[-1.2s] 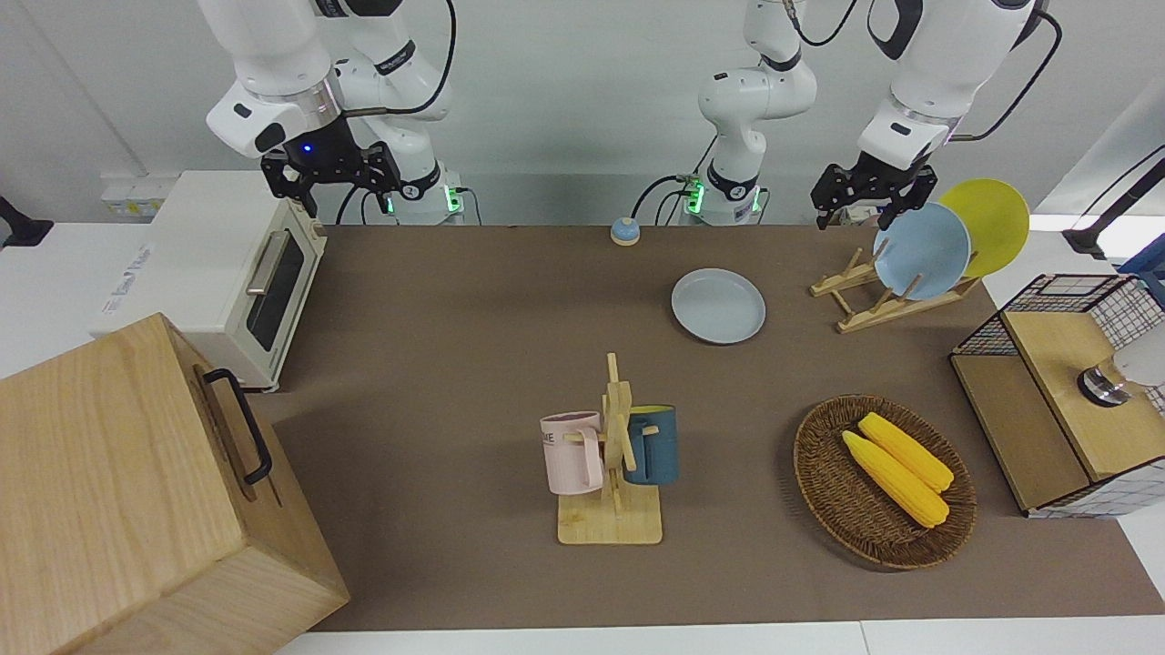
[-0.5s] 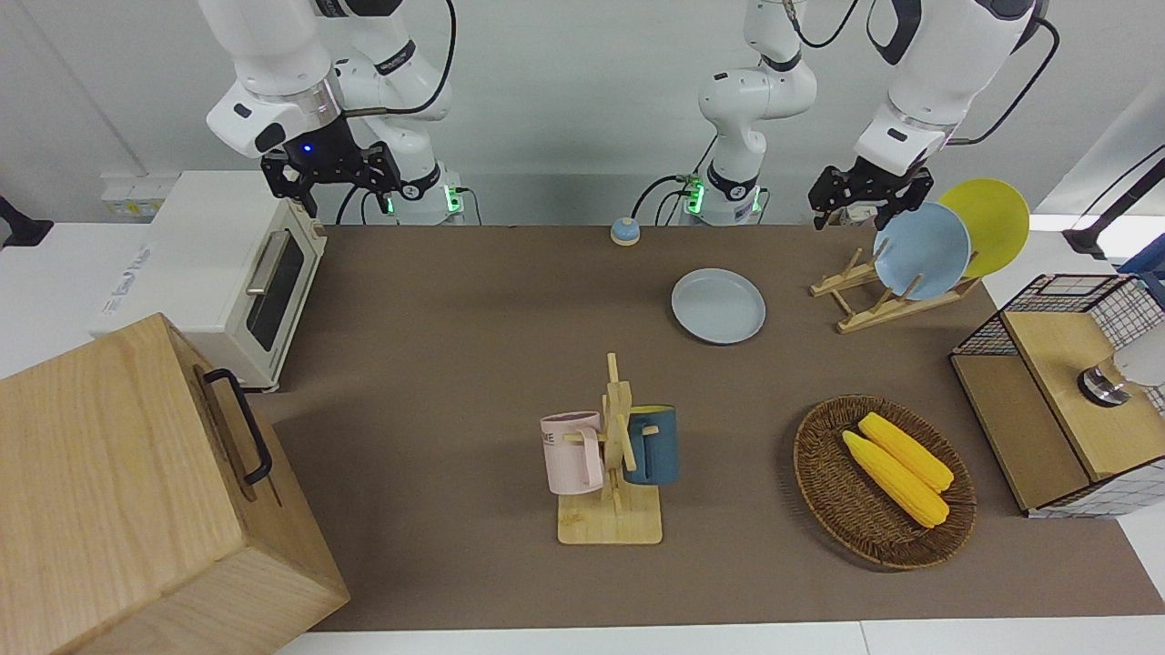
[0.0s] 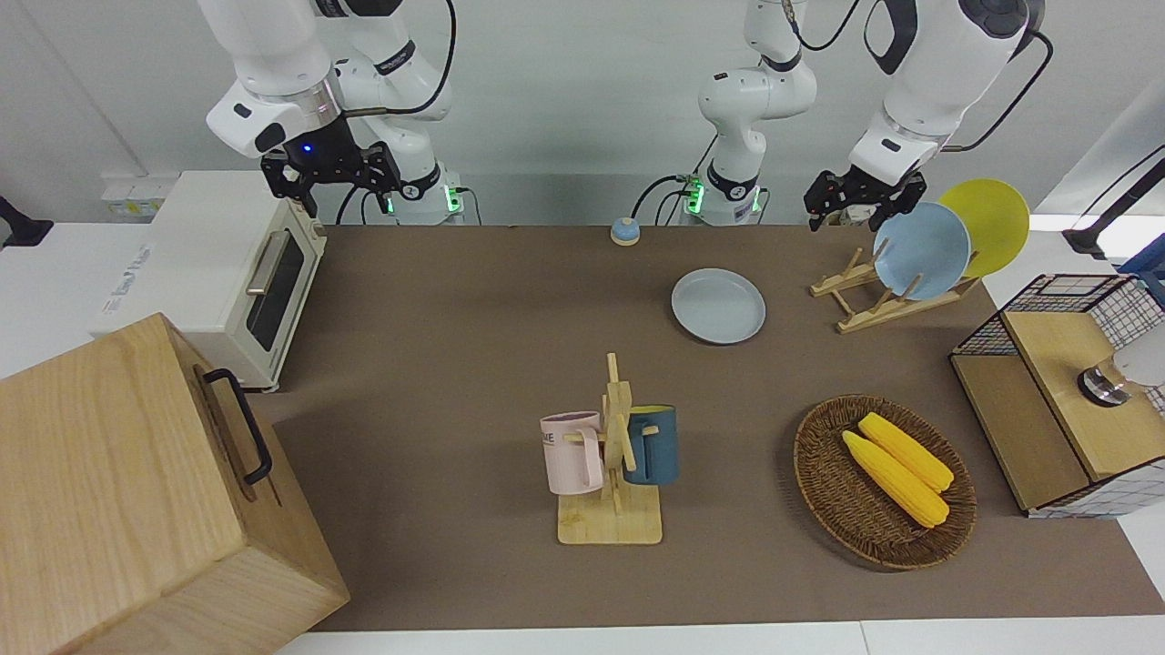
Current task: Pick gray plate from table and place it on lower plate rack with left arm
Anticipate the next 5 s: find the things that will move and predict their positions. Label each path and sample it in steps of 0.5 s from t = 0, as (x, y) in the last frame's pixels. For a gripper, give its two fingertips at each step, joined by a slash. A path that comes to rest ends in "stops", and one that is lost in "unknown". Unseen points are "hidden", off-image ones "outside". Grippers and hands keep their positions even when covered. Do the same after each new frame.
gray plate: (717, 306) (717, 306) (717, 306) (717, 306) (717, 306) (717, 306) (717, 306) (717, 307) (720, 305) (729, 294) (743, 268)
robot's left gripper: (815, 227)/(869, 227) (799, 228)/(850, 227) (776, 263)/(822, 262) (753, 282)/(797, 281) (742, 294)/(783, 294) (741, 303)/(771, 303) (753, 305)/(758, 305) (755, 305)/(757, 305) (760, 305)/(762, 305) (776, 286)/(778, 286) (797, 253)/(799, 253)

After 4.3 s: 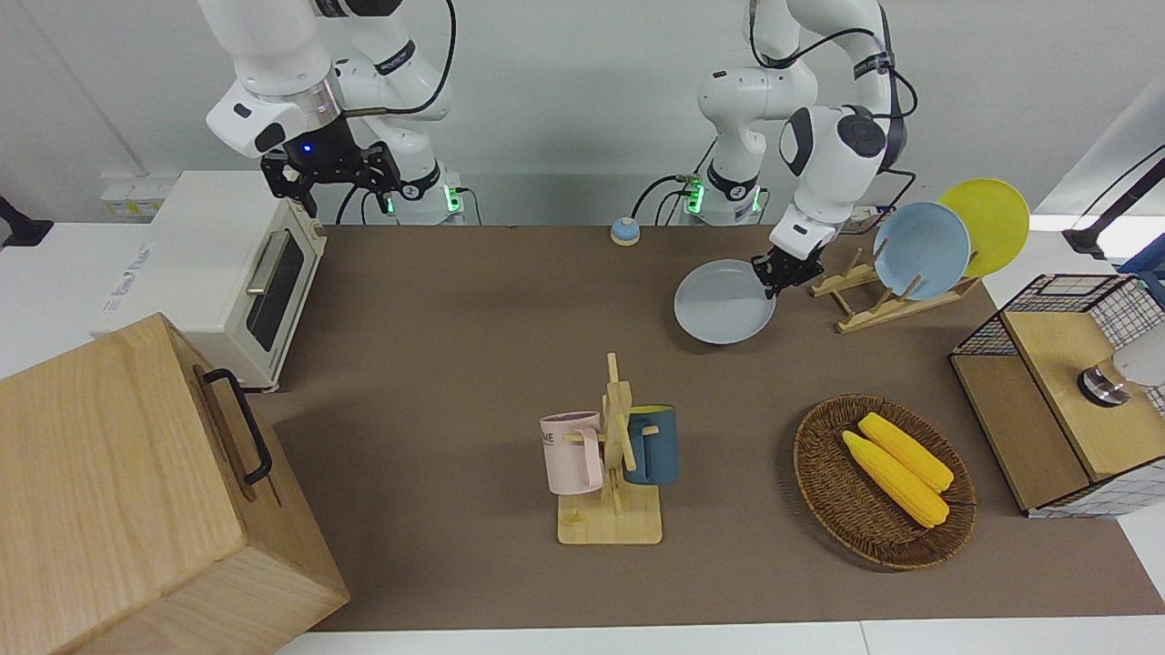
gray plate: (725, 302) (738, 277) (755, 254) (794, 251) (832, 248) (866, 239) (876, 244) (872, 259) (867, 276) stops
robot's left gripper: (770, 294)/(772, 294) (790, 263)/(792, 263) (803, 248)/(805, 248) (834, 236)/(836, 236) (879, 228)/(881, 227) (911, 206)/(914, 205) (916, 212)/(918, 211) (909, 228)/(911, 227) (905, 249)/(907, 248) (898, 255)/(918, 246) (873, 261)/(923, 239)

